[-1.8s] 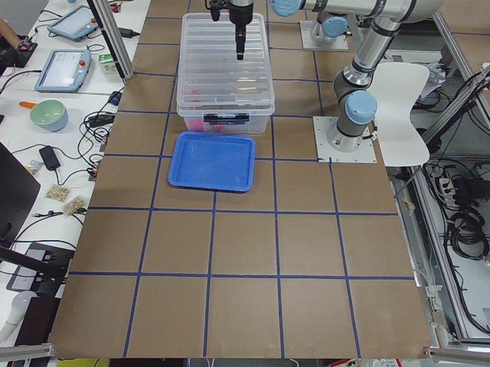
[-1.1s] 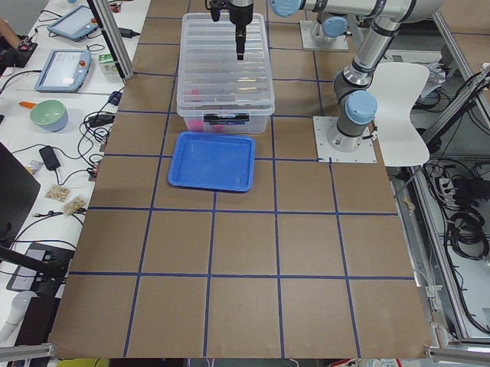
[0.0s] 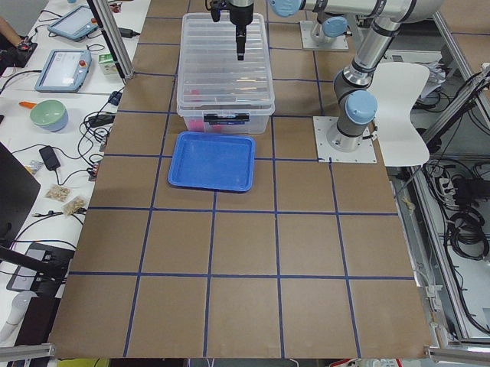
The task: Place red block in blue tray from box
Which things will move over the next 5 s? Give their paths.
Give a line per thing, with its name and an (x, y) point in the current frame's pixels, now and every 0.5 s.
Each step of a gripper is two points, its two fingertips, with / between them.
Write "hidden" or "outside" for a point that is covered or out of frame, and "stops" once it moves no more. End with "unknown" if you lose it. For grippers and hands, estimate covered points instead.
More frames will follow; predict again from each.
clear plastic box lid: (225, 59) (225, 59) (225, 59) (225, 59) (225, 57) (225, 53) (225, 44) (225, 36) (225, 33) stops
robot's left gripper: (241, 60)/(241, 45) (241, 60)/(241, 45) (241, 60)/(241, 44) (241, 60)/(242, 45) (241, 60)/(242, 45) (241, 60)/(242, 45) (241, 60)/(242, 45) (241, 61)/(242, 46) (245, 68)/(248, 53) (240, 90)/(251, 77) (240, 99)/(253, 88)
robot's right gripper: (226, 5)/outside (224, 13)/(226, 4) (224, 17)/(225, 8) (224, 20)/(225, 11) (223, 21)/(224, 11) (222, 16)/(223, 7) (222, 8)/outside (222, 3)/outside outside outside outside

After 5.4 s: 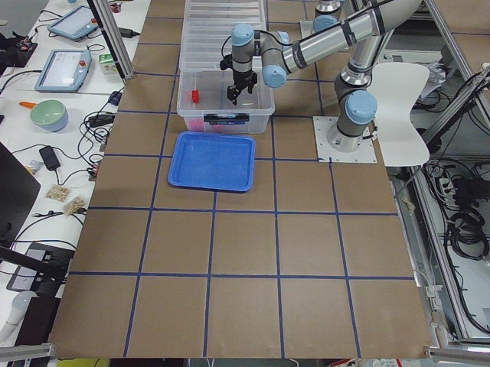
red block: hidden hidden hidden hidden hidden hidden hidden (229, 99) (224, 98) (220, 119) (215, 140)
robot's left gripper: (236, 104)/(250, 94) (234, 111)/(248, 100) (233, 115)/(247, 105) (229, 117)/(242, 107) (229, 120)/(242, 110) (231, 119)/(239, 114) (229, 114)/(234, 111) (232, 101)/(237, 97) (228, 106)/(232, 100) (223, 143)/(226, 136) (222, 160)/(225, 153)

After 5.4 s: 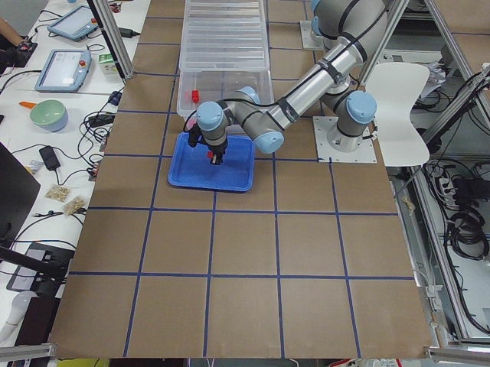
clear plastic box lid: (225, 30) (225, 30) (225, 30) (225, 30) (225, 31) (225, 33) (225, 35) (225, 40) (225, 45) (225, 53) (225, 56)
red block: (212, 156) (216, 160) (219, 163) stops
robot's left gripper: (220, 160)/(223, 153) (219, 153)/(225, 134) (223, 113)/(229, 94) (234, 69)/(240, 55) (238, 61)/(242, 47) stops
robot's right gripper: outside outside outside outside outside outside (230, 1)/outside (229, 5)/outside (228, 10)/(228, 1) (228, 15)/(229, 6) (228, 17)/(229, 8)

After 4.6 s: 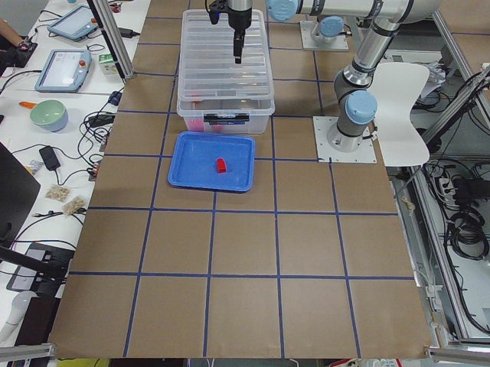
robot's right gripper: (228, 15)/(229, 6) (228, 17)/(229, 8) (228, 18)/(229, 9) (224, 12)/(225, 2) outside outside outside stops

